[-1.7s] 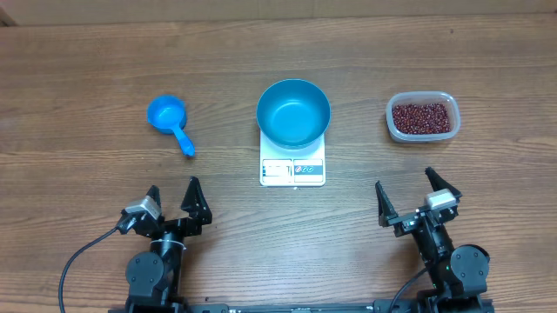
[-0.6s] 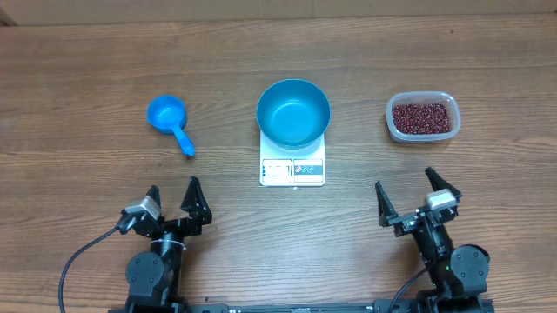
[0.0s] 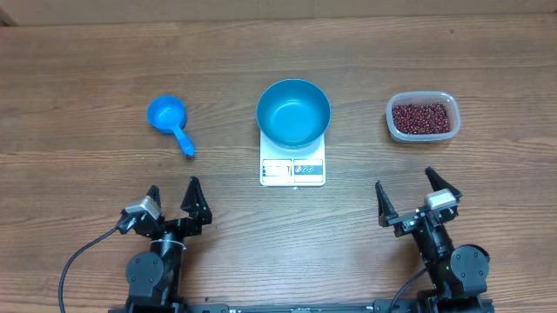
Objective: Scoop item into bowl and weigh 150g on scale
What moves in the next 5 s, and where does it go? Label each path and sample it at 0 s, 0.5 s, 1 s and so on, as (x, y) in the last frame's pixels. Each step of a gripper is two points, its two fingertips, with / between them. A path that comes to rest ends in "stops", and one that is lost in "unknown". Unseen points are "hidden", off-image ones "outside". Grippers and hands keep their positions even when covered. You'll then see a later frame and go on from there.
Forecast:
robot's left gripper: (157, 187)/(194, 178) (162, 186)/(199, 180) (143, 176)/(190, 166) (160, 137)/(205, 126) (161, 154)/(200, 134) (157, 149)/(189, 126) (167, 146)/(194, 124) (167, 140)/(191, 120) (172, 143)/(191, 126) (175, 137)/(185, 129) (177, 136)/(181, 133)

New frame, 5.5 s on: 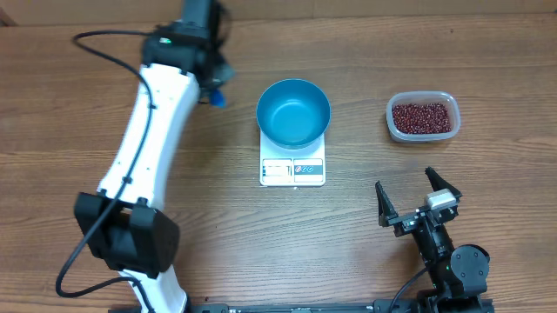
blue measuring scoop: (199, 72) (276, 93) (282, 99) (285, 102) (285, 102) hidden hidden hidden (355, 80) (424, 117) (435, 117)
robot's left gripper: (208, 82)/(213, 79) (280, 99)/(286, 98) (284, 110)/(289, 106) (291, 113)/(295, 109) (291, 114)/(295, 110) (292, 115)/(296, 111) (294, 115)/(297, 111) (295, 119)/(329, 86) (233, 96)/(266, 89) (289, 162)/(289, 162) (297, 165)/(297, 165)
robot's right gripper: (379, 183)/(425, 169) (373, 187)/(415, 170) (378, 184)/(380, 188) (369, 166)/(378, 166) (297, 130)/(314, 132) (300, 119)/(311, 121) (302, 118)/(307, 119) (306, 120)/(306, 120) (379, 108)/(379, 108) (434, 148)/(434, 148) (437, 145)/(437, 145)

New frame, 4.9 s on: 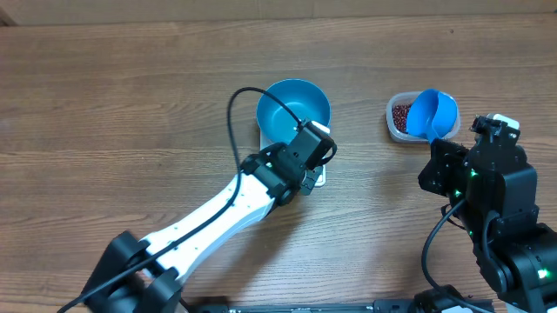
blue measuring scoop: (432, 117) (447, 116) (464, 116) (464, 116) (464, 116) (464, 116) (464, 116) (463, 117) (463, 120) (457, 124) (448, 126)
robot's left gripper: (298, 161)/(298, 161) (295, 167)/(295, 167) (298, 171)/(298, 172) (296, 164)/(296, 164) (297, 165)/(297, 165) (297, 169)/(298, 169) (298, 168)/(298, 168) (297, 168)/(297, 168) (297, 169)/(297, 169) (270, 149)/(270, 149) (230, 151)/(279, 166)
robot's right gripper: (437, 145)/(437, 145) (449, 143)/(449, 143) (464, 143)/(464, 143) (464, 143)/(464, 143) (464, 143)/(464, 143) (464, 143)/(464, 143) (464, 143)/(464, 143) (464, 144)/(464, 144) (464, 145)/(464, 145) (458, 152)/(458, 152) (451, 152)/(451, 152)

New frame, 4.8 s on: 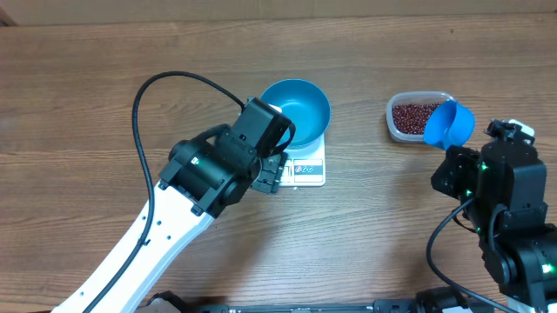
blue measuring scoop: (449, 127) (445, 125) (442, 123) (439, 121) (439, 119) (439, 117) (441, 116) (444, 114) (444, 116) (439, 116) (435, 117)
robot's left gripper: (235, 152)/(274, 164) (230, 151)/(279, 166) (230, 151)/(279, 166) (240, 167)/(287, 184) (237, 151)/(286, 168) stops
robot's right gripper: (452, 152)/(452, 152) (447, 157)/(447, 157) (445, 151)/(445, 151) (445, 147)/(445, 147) (445, 147)/(445, 147) (445, 144)/(445, 144) (435, 88)/(435, 88) (441, 97)/(441, 97) (441, 103)/(441, 103) (436, 105)/(436, 105) (427, 108)/(427, 108)

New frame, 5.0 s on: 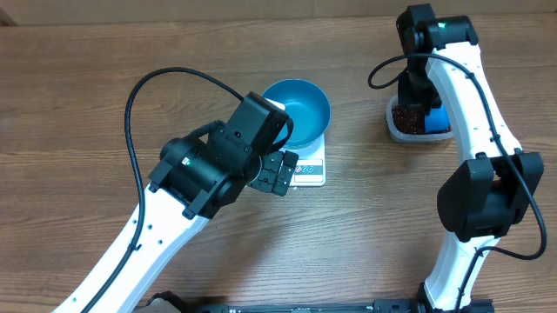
blue measuring scoop: (435, 117) (424, 119) (417, 119) stops
robot's right gripper: (427, 108)/(427, 108) (413, 111)/(413, 111) (401, 117)/(401, 117) (398, 117)/(398, 117) (409, 111)/(409, 111) (423, 110)/(423, 110) (418, 114)/(418, 115) (430, 117)/(430, 117) (432, 119)/(432, 119) (438, 125)/(438, 125) (438, 127)/(438, 127)

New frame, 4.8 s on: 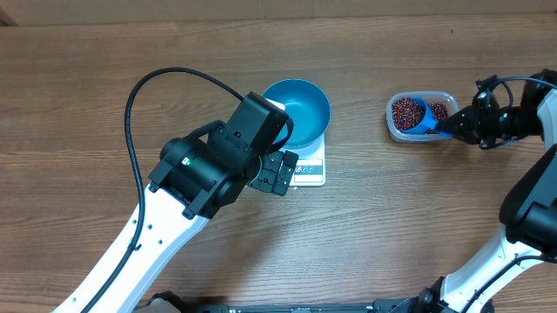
blue measuring scoop: (416, 117) (416, 117) (415, 117) (419, 118) (426, 119) (428, 118) (430, 116) (429, 110) (425, 105) (378, 86) (329, 69)
robot's right gripper: (438, 128)/(438, 128) (436, 128)/(436, 128) (440, 133)/(440, 133) (443, 135)/(443, 135) (449, 136)/(449, 136) (451, 134)/(451, 134) (452, 132)/(452, 132) (453, 128)/(453, 128) (453, 125)/(453, 125) (407, 108)/(407, 108) (362, 83)/(362, 83)

